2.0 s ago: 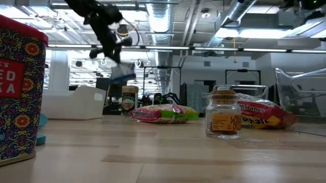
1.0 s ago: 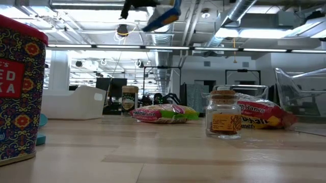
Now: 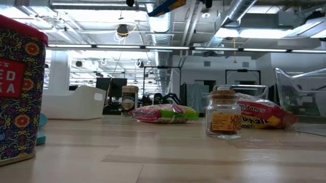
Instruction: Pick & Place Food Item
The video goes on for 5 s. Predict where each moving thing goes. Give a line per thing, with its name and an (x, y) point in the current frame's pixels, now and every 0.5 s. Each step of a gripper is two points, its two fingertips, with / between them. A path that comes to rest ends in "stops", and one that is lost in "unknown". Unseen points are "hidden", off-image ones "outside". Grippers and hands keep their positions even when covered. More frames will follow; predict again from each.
blue and white snack bag: (167, 3) (167, 3) (167, 2) (167, 2) (171, 4) (176, 6) (178, 5) (178, 5) (179, 5) (181, 2) (199, 2)

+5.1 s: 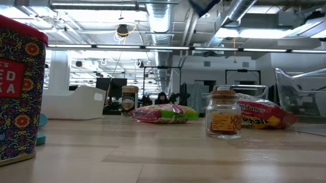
blue and white snack bag: (204, 2) (264, 1) hidden hidden hidden hidden hidden hidden hidden hidden hidden

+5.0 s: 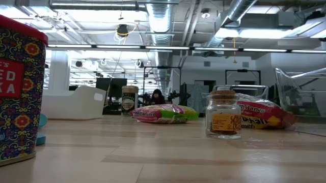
robot's left gripper: outside outside outside outside outside (138, 10)/(149, 2) (133, 61)/(146, 59) (124, 83)/(140, 79) (125, 93)/(140, 90) (129, 94)/(144, 91) (131, 89)/(147, 87)

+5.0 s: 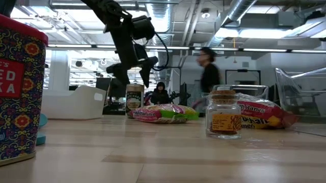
tan seasoning bottle with dark label: (135, 101) (135, 101) (135, 101) (135, 101) (136, 101) (136, 101) (137, 101) (137, 101) (138, 98) (160, 63) (177, 30)
robot's left gripper: (130, 88)/(147, 87) (128, 79)/(149, 77) (137, 99)/(161, 95) (134, 107)/(156, 102) (131, 107)/(152, 103) (128, 109)/(149, 107) (125, 109)/(144, 108) (126, 110)/(144, 110) (129, 110)/(144, 110) (157, 78)/(167, 80) (172, 49)/(177, 41)

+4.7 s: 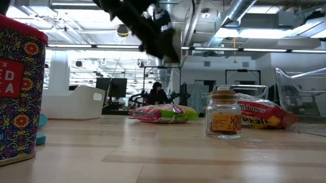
tan seasoning bottle with dark label: (171, 47) (180, 21) (182, 7) (180, 2) stops
robot's left gripper: (169, 60)/(176, 59) (180, 38)/(184, 27) (184, 20)/(185, 4) (182, 12)/outside (182, 12)/outside (182, 11)/outside (182, 12)/outside (182, 13)/outside (183, 10)/outside stops

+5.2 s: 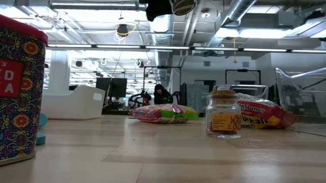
tan seasoning bottle with dark label: (182, 2) (182, 2) (196, 1) hidden hidden hidden hidden hidden hidden hidden hidden
robot's left gripper: (183, 10)/outside (180, 14)/outside (163, 10)/outside (183, 2)/outside outside outside outside stops

